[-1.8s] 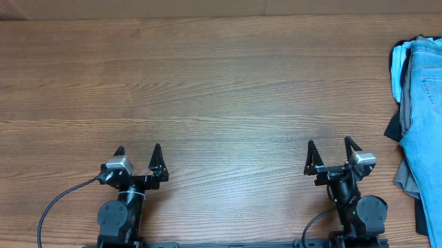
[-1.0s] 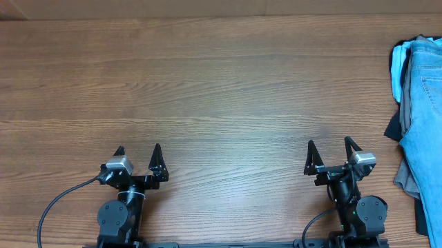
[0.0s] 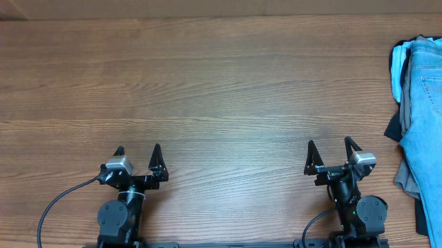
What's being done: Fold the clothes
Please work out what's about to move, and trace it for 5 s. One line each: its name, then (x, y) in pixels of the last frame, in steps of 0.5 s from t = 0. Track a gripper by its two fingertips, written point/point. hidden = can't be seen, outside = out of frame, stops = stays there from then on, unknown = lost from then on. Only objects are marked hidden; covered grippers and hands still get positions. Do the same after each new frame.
robot's right gripper: (311, 141)/(346, 138) (313, 141)/(347, 138) (315, 138)/(352, 133) (344, 111)/(389, 114) (389, 42)/(432, 51) (397, 45)/(435, 54) (401, 58)/(435, 65) (408, 65)/(437, 72) (413, 65)/(434, 72) (419, 67)/(427, 70) (420, 67)/(430, 71)

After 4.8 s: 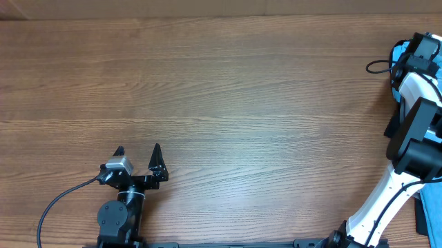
blue jeans: (430, 127) (430, 127) (430, 127) (430, 127) (430, 127) (430, 127) (430, 127) (430, 127) (430, 127) (431, 131) (434, 137)
robot's right gripper: (422, 68)/(426, 69) (419, 68)/(430, 73) (416, 67)/(432, 74) (413, 65)/(427, 72) (415, 64)/(430, 72) (420, 65)/(428, 70) (415, 64)/(431, 73) (416, 64)/(431, 72) (415, 68)/(427, 74) (422, 71)/(424, 72) outside

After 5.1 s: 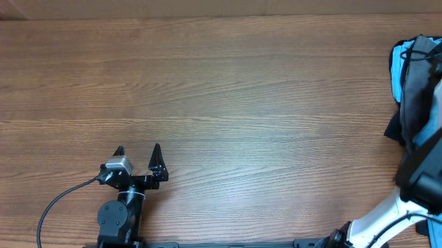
blue jeans: (435, 141) (415, 143) (375, 142) (288, 137) (226, 136) (218, 136) stops
robot's left gripper: (123, 148)/(157, 145) (123, 148)/(157, 145) (123, 148)/(157, 145) (123, 148)/(157, 145) (123, 148)/(157, 145) (123, 148)/(157, 145) (122, 146)/(156, 143) (120, 140)/(155, 140) (117, 122)/(157, 123) (114, 79)/(153, 79) (141, 88)/(142, 88)
robot's right gripper: outside outside outside (179, 42)/(181, 42) (139, 59)/(163, 50) (256, 34)/(291, 39) (290, 51)/(323, 61) (289, 50)/(322, 61) (288, 51)/(321, 62) (289, 58)/(322, 68) (300, 86)/(301, 87)

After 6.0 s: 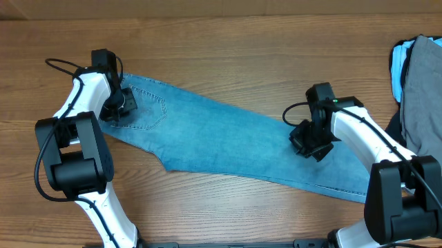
blue jeans: (218, 136) (202, 139) (186, 143) (187, 137) (195, 122) (195, 117) stops
robot's left gripper: (123, 116)/(124, 116) (98, 128)/(98, 127) (82, 140)/(82, 140) (84, 139)/(84, 138) (95, 119)/(95, 119) (98, 117)/(98, 117) (85, 122)/(105, 102) (110, 112)/(137, 94) (131, 109)/(159, 95) stops
robot's right gripper: (297, 153)/(298, 154) (295, 151)/(297, 153) (300, 154)/(302, 155) (303, 141)/(303, 141) (312, 123)/(313, 123) (325, 106)/(327, 109) (345, 73)/(374, 94) (359, 101)/(390, 116) (338, 116)/(366, 128) (340, 120)/(360, 130) (349, 128)/(349, 128)

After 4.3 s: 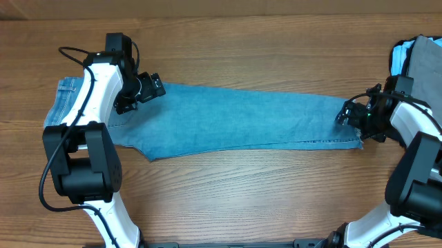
blue jeans: (195, 117) (195, 117) (198, 116) (188, 115) (183, 114) stops
robot's left gripper: (133, 108)/(161, 94) (134, 108)/(162, 95) (134, 108)/(162, 95) (134, 109)/(162, 95) (134, 110)/(162, 96) (134, 110)/(162, 96) (134, 111)/(162, 97) (141, 108)/(165, 95) (222, 93)/(230, 93) (271, 111)/(271, 111) (269, 122)/(271, 123)
robot's right gripper: (337, 119)/(364, 131) (348, 128)/(349, 128) (358, 120)/(358, 120) (321, 96)/(321, 96) (282, 103)/(282, 103) (269, 112)/(272, 113) (266, 98)/(291, 109) (288, 106)/(300, 111) (300, 100)/(300, 100) stops

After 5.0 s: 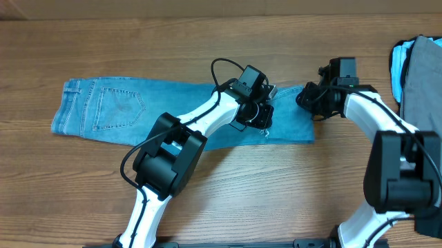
blue jeans: (182, 114) (182, 114) (182, 114) (182, 114) (182, 114) (182, 114) (182, 114) (182, 114) (182, 114) (181, 114) (202, 113)
robot's left gripper: (269, 122)/(271, 123) (260, 121)/(266, 122) (246, 102)/(254, 103) (262, 86)/(266, 87) (265, 94)/(268, 94) (263, 94)/(271, 96) (226, 63)/(253, 65) (187, 66)/(216, 63) (175, 71)/(204, 65) (175, 74)/(204, 68) (175, 74)/(204, 69)
robot's right gripper: (299, 103)/(299, 103) (305, 107)/(305, 108) (311, 112)/(316, 115) (305, 129)/(308, 131) (307, 133)/(310, 134) (308, 132)/(310, 134) (303, 106)/(326, 122) (301, 106)/(325, 118) (294, 113)/(307, 119) (294, 116)/(295, 117) (326, 114)/(326, 115)

